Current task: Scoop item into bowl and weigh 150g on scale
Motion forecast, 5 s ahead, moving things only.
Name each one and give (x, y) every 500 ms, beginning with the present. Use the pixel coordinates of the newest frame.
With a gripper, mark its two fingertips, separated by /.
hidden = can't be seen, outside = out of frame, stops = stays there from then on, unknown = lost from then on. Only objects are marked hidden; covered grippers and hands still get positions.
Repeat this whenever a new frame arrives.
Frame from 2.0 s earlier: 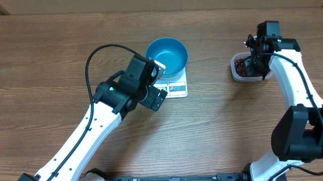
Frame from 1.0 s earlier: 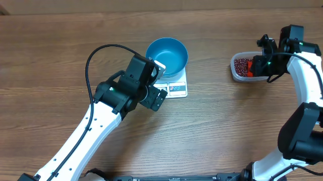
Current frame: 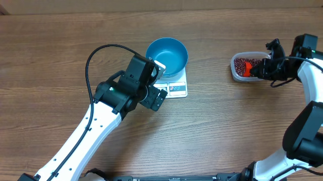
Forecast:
red measuring scoop: (250, 69) (248, 69) (249, 69) (251, 68) (256, 67) (258, 60) (243, 52) (211, 46) (179, 41) (173, 47) (175, 54)
robot's right gripper: (251, 72)/(251, 72) (248, 72)/(248, 72) (252, 73)/(252, 73) (259, 72)/(259, 72) (267, 72)/(267, 72) (269, 67)/(269, 67) (260, 59)/(260, 59) (226, 53)/(226, 53) (195, 45)/(195, 45) (187, 50)/(187, 50) (187, 59)/(187, 59)

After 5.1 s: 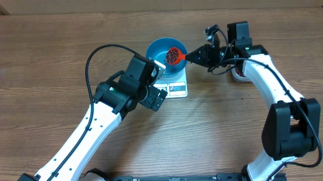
red measuring scoop: (176, 56) (176, 52) (173, 51) (171, 47) (170, 42) (170, 40) (170, 39) (170, 38) (207, 36) (244, 35) (274, 34)
robot's right gripper: (188, 57)/(188, 57) (186, 54)/(186, 54) (184, 53)/(184, 53) (183, 50)/(183, 50) (183, 46)/(183, 46) (183, 46)/(183, 46) (183, 46)/(183, 46) (185, 42)/(185, 42) (187, 44)/(187, 44) (250, 28)/(251, 28) (273, 54)/(273, 54)

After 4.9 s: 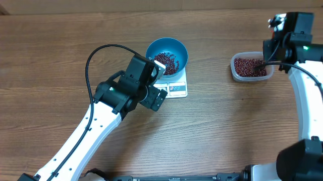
red measuring scoop: (274, 34) hidden hidden hidden hidden (252, 67) (252, 68) (252, 69) (251, 69) (250, 69) (252, 68)
robot's right gripper: (275, 49)/(275, 49) (261, 62)/(261, 62) (261, 64)/(262, 64) (250, 71)/(250, 71) (247, 70)/(247, 70) (252, 70)/(252, 70) (253, 71)/(253, 71) (257, 74)/(257, 74) (257, 74)/(257, 74) (256, 73)/(256, 73) (261, 72)/(261, 72)

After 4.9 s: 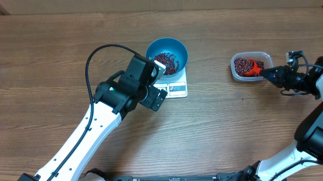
red measuring scoop: (252, 68) (254, 66) (259, 65) (251, 61) (242, 56) (215, 54) (188, 46) (176, 50) (170, 51) (172, 51) (173, 50)
robot's right gripper: (260, 73)/(260, 73) (265, 73)/(265, 73) (270, 72)/(270, 72) (270, 70)/(270, 70) (261, 66)/(261, 66) (228, 61)/(228, 61) (204, 51)/(204, 51) (187, 54)/(187, 54) (184, 49)/(184, 49) (183, 55)/(183, 55) (184, 55)/(184, 55)

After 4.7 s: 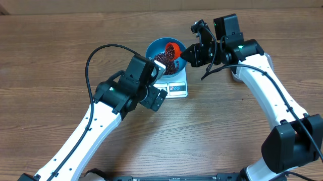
red measuring scoop: (174, 51) (173, 50) (173, 48) (173, 47) (175, 46) (176, 46) (176, 45) (178, 45) hidden hidden (183, 43)
robot's right gripper: (183, 55)/(183, 55) (184, 55)/(184, 55) (185, 51)/(185, 51) (181, 53)/(181, 53) (182, 53)/(182, 53) (184, 52)/(184, 52) (183, 53)/(183, 53) (184, 53)/(184, 53) (176, 57)/(176, 57) (178, 56)/(178, 56) (184, 52)/(184, 52)

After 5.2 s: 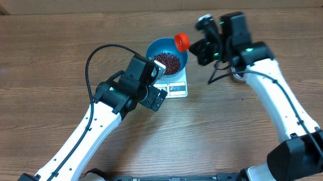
red measuring scoop: (183, 43) (239, 44) hidden hidden hidden (250, 68) (247, 68) (245, 68) (248, 68) (252, 65) (255, 60)
robot's right gripper: (194, 48)/(194, 48) (245, 51)/(245, 51) (262, 62)/(262, 62) (253, 72)/(253, 72) (246, 71)/(246, 71) (252, 72)/(252, 72) (247, 71)/(247, 71) (247, 71)/(247, 71) (255, 73)/(255, 73) (263, 72)/(263, 72) (266, 68)/(266, 68)

